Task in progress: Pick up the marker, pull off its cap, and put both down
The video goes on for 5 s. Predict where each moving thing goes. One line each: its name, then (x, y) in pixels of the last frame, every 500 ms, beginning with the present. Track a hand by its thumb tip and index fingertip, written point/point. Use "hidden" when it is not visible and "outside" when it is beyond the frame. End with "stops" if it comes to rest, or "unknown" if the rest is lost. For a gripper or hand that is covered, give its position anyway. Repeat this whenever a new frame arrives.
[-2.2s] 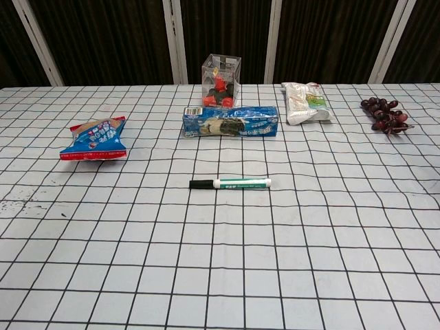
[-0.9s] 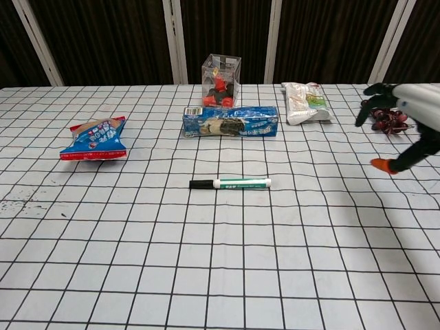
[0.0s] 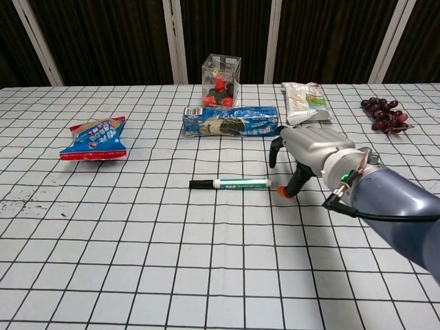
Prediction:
white and green marker: (238, 184) (238, 184) (238, 184) (238, 184) (238, 184) (237, 184) (237, 184) (236, 184) (235, 185) (229, 188) (227, 175)
black marker cap: (201, 184) (201, 184) (201, 184) (201, 184) (201, 184) (201, 184) (201, 184) (200, 185) (198, 186) (192, 192) (187, 177)
right robot hand: (279, 190)/(272, 166) (263, 188)/(256, 164) (253, 189)/(250, 171) (247, 189)/(246, 174) (244, 188)/(244, 177) (243, 188)/(243, 178) (242, 188)/(243, 178) (241, 188)/(241, 178) (239, 189)/(239, 179) (234, 193)/(233, 182) (233, 179)/(232, 168)

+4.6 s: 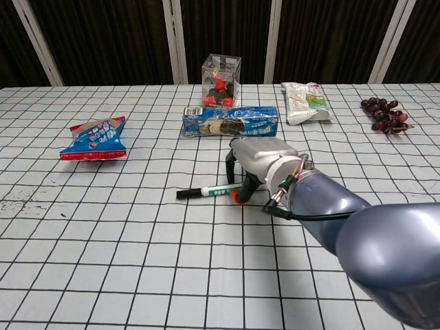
white and green marker: (226, 190) (227, 171) (231, 123) (220, 105) (207, 105) (199, 107) (198, 106) (199, 104) (199, 105) (198, 109) (200, 109)
black marker cap: (189, 194) (186, 173) (185, 125) (171, 107) (157, 108) (148, 109) (146, 107) (147, 105) (146, 106) (146, 111) (148, 110)
left robot hand: outside outside outside outside (63, 124)/(84, 80) (88, 124)/(107, 82) (117, 123)/(132, 90) (131, 122)/(144, 95) (136, 120)/(146, 96) (140, 122)/(146, 102) (138, 121)/(145, 101)
right robot hand: (232, 194)/(231, 183) (234, 175)/(232, 164) (239, 128)/(237, 116) (229, 109)/(228, 97) (215, 109)/(215, 97) (207, 111)/(207, 99) (205, 110)/(206, 98) (207, 108)/(207, 96) (207, 109)/(207, 97) (206, 113)/(207, 101) (208, 113)/(209, 101)

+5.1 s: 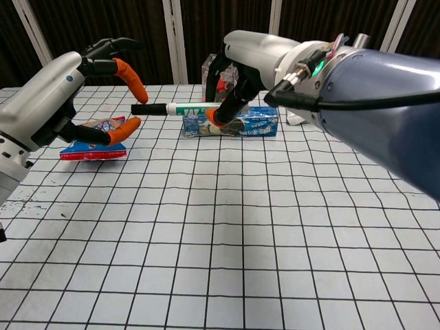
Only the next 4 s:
white and green marker: (201, 109) (197, 110) (199, 110) (205, 108) (221, 112) (254, 138) (270, 183) (263, 185) (261, 183)
black marker cap: (148, 109) (145, 110) (147, 109) (135, 102) (94, 95) (56, 122) (85, 173) (91, 175) (91, 175)
left robot hand: (138, 121)/(144, 101) (137, 120)/(144, 99) (138, 118)/(143, 101) (125, 110)/(130, 94) (84, 102)/(89, 87) (32, 115)/(39, 99) (41, 160)/(51, 116) outside outside
right robot hand: (208, 113)/(210, 101) (205, 114)/(206, 102) (207, 114)/(208, 102) (214, 113)/(215, 101) (232, 116)/(233, 105) (264, 143)/(264, 131) (280, 188)/(278, 177) (275, 199)/(272, 151) (358, 149)/(351, 94)

